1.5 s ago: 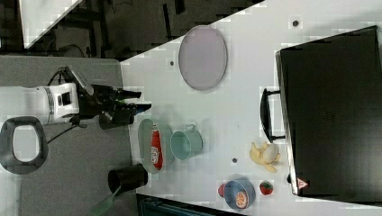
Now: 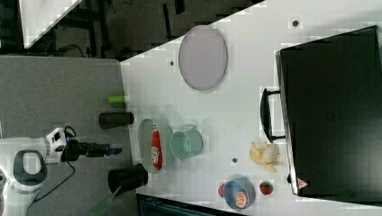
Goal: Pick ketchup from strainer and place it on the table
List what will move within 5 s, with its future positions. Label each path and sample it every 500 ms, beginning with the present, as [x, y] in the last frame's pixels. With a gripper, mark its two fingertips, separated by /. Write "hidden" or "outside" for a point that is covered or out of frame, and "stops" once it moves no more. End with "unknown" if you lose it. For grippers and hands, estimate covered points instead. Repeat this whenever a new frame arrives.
red ketchup bottle: [156, 149] [156, 149] [156, 148] [157, 147] [157, 145] [149, 142] [134, 136] [120, 129] [133, 118] [163, 104] [191, 108]
black robot gripper: [122, 150]/[117, 153] [137, 151]/[132, 152] [151, 151]/[146, 152] [158, 150]/[151, 151] [161, 149]/[155, 150] [154, 146]/[149, 146] [139, 141]/[135, 141] [125, 136]/[121, 135] [139, 126]/[134, 124] [169, 113]/[164, 111] [194, 117]/[189, 116]

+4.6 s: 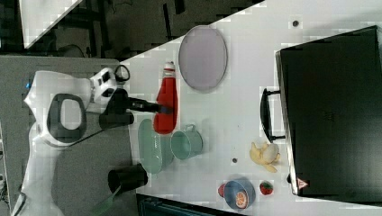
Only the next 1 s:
red ketchup bottle: [167, 102] [194, 109] [222, 116]
black robot gripper: [173, 111]/[167, 109] [197, 118]/[192, 116] [221, 125]/[217, 124]

